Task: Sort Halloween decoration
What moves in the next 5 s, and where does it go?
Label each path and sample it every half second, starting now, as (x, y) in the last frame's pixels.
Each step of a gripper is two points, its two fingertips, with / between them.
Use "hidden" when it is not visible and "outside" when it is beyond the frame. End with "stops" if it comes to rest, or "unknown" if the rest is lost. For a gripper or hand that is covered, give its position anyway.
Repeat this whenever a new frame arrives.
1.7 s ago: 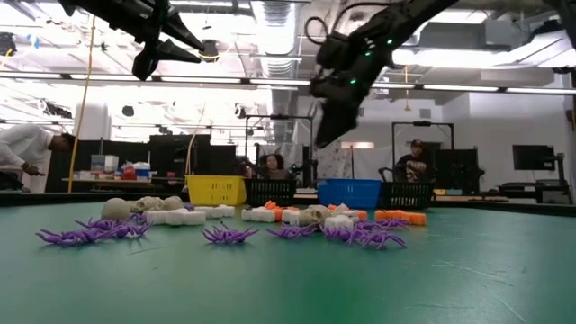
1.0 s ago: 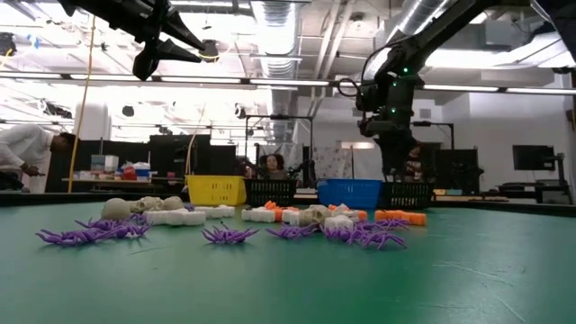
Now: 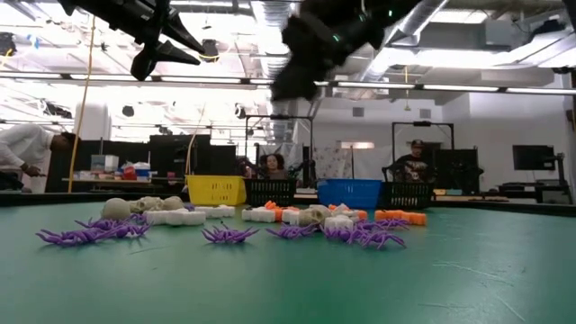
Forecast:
toy skeleton hand: hidden hidden hidden hidden hidden hidden (210, 203) (221, 204) (222, 204) (221, 204) (233, 197)
robot's left gripper: (200, 62)/(204, 53) (196, 69)/(201, 60) (192, 75)/(197, 67) (175, 96)/(189, 80) (172, 98)/(187, 82) (172, 98)/(187, 83) (172, 98)/(187, 83) (172, 98)/(187, 83) (167, 104)/(183, 90) stops
robot's right gripper: (267, 89)/(269, 102) (198, 101)/(206, 108) (151, 158)/(165, 164) (159, 197)/(175, 200) (168, 214)/(182, 214) (178, 216)/(183, 217) (194, 194)/(198, 195) (217, 157)/(218, 159) (208, 202)/(214, 204) (217, 225)/(221, 225) (217, 211)/(220, 212)

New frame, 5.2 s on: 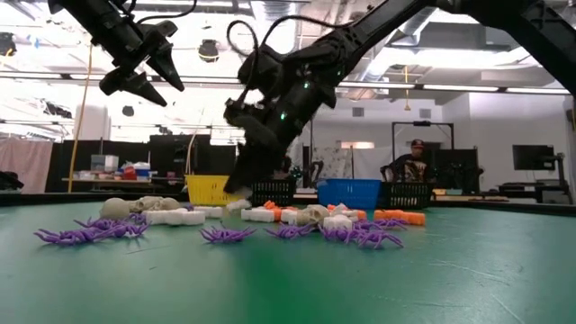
toy skeleton hand: (241, 193) (296, 160) (386, 167) hidden hidden hidden hidden hidden hidden hidden hidden
robot's right gripper: (224, 189)/(227, 191) (285, 157)/(287, 159) (372, 169)/(376, 170) (352, 157)/(361, 162) (232, 118)/(241, 129) (140, 136)/(153, 143) (136, 175)/(150, 179) (149, 213)/(161, 213) (160, 217)/(163, 217) (197, 156)/(200, 158) (316, 132)/(318, 133)

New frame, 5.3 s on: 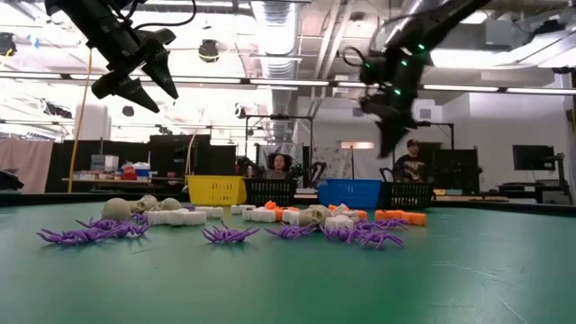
purple toy spider: (188, 208) (188, 208) (188, 208) (188, 208) (188, 208) (188, 208) (188, 208) (190, 208) (200, 208) stops
robot's right gripper: (382, 157)/(384, 157) (386, 160)/(394, 161) (310, 116)/(317, 125) (212, 106)/(223, 117) (146, 124)/(161, 134) (127, 187)/(145, 192) (141, 210)/(154, 211) (148, 187)/(151, 187) (204, 121)/(205, 122) (289, 83)/(289, 83) (319, 74)/(319, 75)

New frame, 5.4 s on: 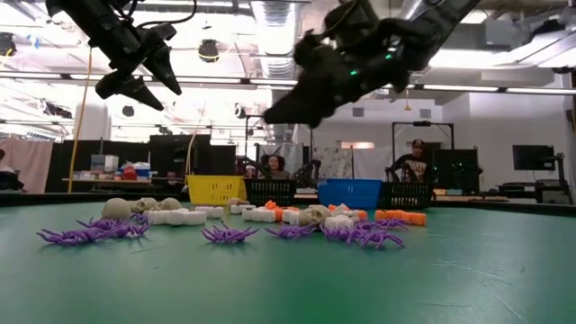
toy skeleton hand: (239, 202) (241, 204) (244, 205) (244, 206) (251, 175) (310, 153) (364, 151) hidden hidden hidden hidden
robot's right gripper: (261, 116)/(261, 121) (216, 170)/(220, 175) (219, 203)/(224, 206) (225, 216)/(228, 218) (221, 170)/(225, 174) (305, 140)/(308, 143) (377, 168)/(381, 167) (386, 171)/(394, 170) (289, 109)/(294, 116) (210, 129)/(219, 134) (191, 182)/(201, 184)

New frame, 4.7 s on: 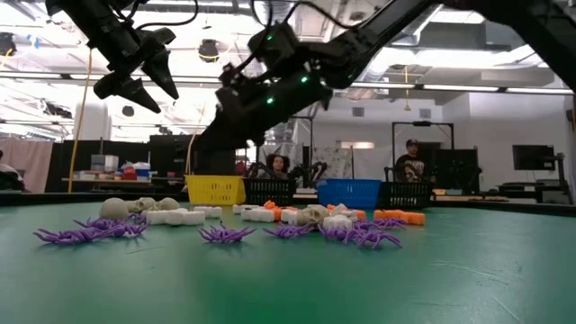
purple toy spider: (200, 208) (200, 208) (200, 208) (198, 208) (193, 208) (191, 208) (191, 208) (191, 208) (191, 208) (191, 208) (199, 190)
robot's right gripper: (193, 146)/(202, 150) (193, 190)/(203, 191) (196, 211)/(206, 212) (198, 212)/(203, 213) (194, 199)/(197, 200) (183, 156)/(193, 160) (179, 190)/(195, 193) (183, 195)/(199, 196) (183, 211)/(200, 212) (188, 216)/(193, 216) (191, 195)/(191, 195)

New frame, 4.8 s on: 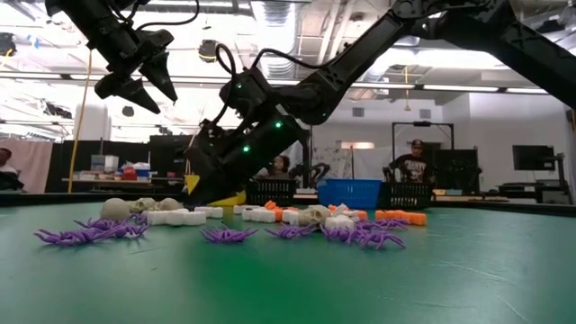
purple toy spider: (191, 207) (210, 164) (259, 152) (287, 156) hidden hidden hidden hidden hidden hidden hidden
robot's right gripper: (190, 212)/(190, 212) (198, 156)/(198, 156) (261, 133)/(261, 133) (283, 149)/(283, 149) (268, 143)/(272, 144) (227, 118)/(228, 125) (299, 140)/(294, 152) (295, 146)/(274, 155) (274, 191)/(258, 189) (268, 236)/(256, 226) (283, 258)/(278, 249)

